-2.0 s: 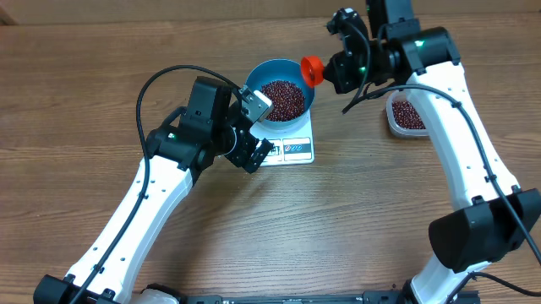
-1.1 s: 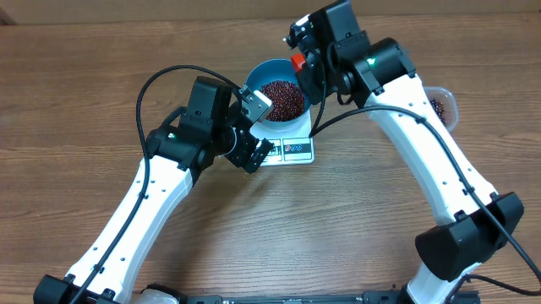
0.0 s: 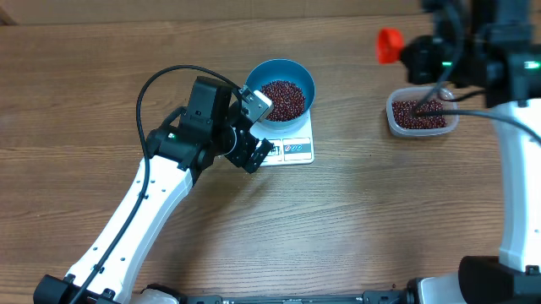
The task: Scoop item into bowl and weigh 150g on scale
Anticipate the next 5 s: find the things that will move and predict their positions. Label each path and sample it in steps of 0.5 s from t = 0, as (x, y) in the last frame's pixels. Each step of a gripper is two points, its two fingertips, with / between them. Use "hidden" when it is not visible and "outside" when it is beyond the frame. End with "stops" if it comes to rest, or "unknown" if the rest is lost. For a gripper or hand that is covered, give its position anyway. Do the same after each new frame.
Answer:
red scoop with blue handle end: (397, 48) (436, 82) (427, 104) (426, 106) (425, 108) (422, 109) (430, 106) (425, 98) (393, 86) (332, 76) (313, 73)
robot's right gripper: (407, 56)/(408, 56) (443, 85)/(443, 85) (432, 103)/(432, 103) (433, 102)/(433, 102) (429, 104)/(429, 104) (425, 108)/(425, 108) (434, 106)/(434, 106) (436, 98)/(436, 98) (412, 80)/(412, 80) (339, 72)/(339, 72) (314, 77)/(314, 77)

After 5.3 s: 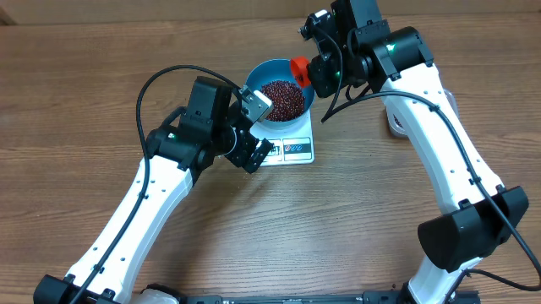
red scoop with blue handle end: (307, 73) (307, 71) (307, 69) (307, 70) (306, 70) (305, 70) (332, 66) (396, 62) (434, 89) (448, 103) (442, 105)
robot's right gripper: (314, 74)/(314, 74) (314, 72)/(314, 72) (314, 72)/(315, 72) (314, 73)/(315, 73) (314, 73)/(314, 72) (312, 73)/(313, 73) (346, 68)/(346, 68) (420, 64)/(420, 64) (453, 91)/(453, 91) (449, 98)/(449, 98) (454, 96)/(454, 96)

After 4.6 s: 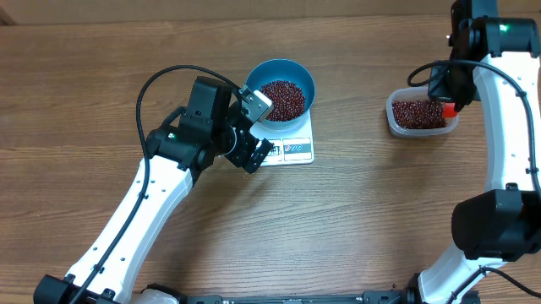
red scoop with blue handle end: (451, 105) (442, 106) (438, 114) (437, 118) (438, 120) stops
robot's right gripper: (450, 98)/(450, 98) (463, 96)/(463, 96) (445, 115)/(445, 115) (448, 123)/(453, 128) (445, 127)/(469, 149) (447, 131)/(480, 158) (445, 120)/(489, 138) (418, 152)/(463, 164) (419, 129)/(466, 136) (393, 133)/(442, 125) (374, 152)/(421, 135)

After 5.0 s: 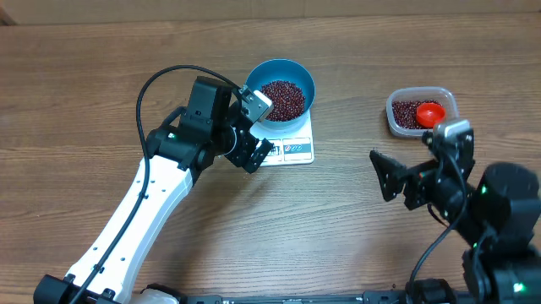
robot's right gripper: (374, 152)/(421, 135) (372, 167)/(417, 148) (367, 172)/(412, 154) (372, 171)/(418, 154) (369, 177)/(415, 160) (369, 178)/(413, 164) (374, 175)/(419, 165) (378, 172)/(425, 163) stops

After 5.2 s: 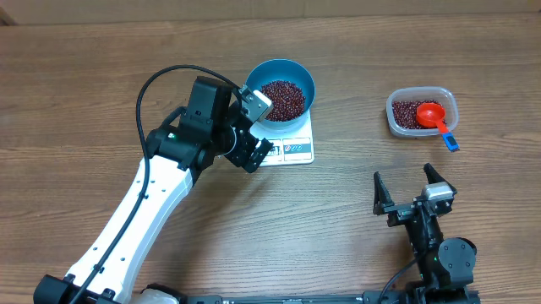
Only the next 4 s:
robot's left gripper: (236, 120)/(269, 147) (181, 100)/(225, 124) (127, 117)/(182, 130) (136, 166)/(185, 171) (142, 175)/(189, 181) stops

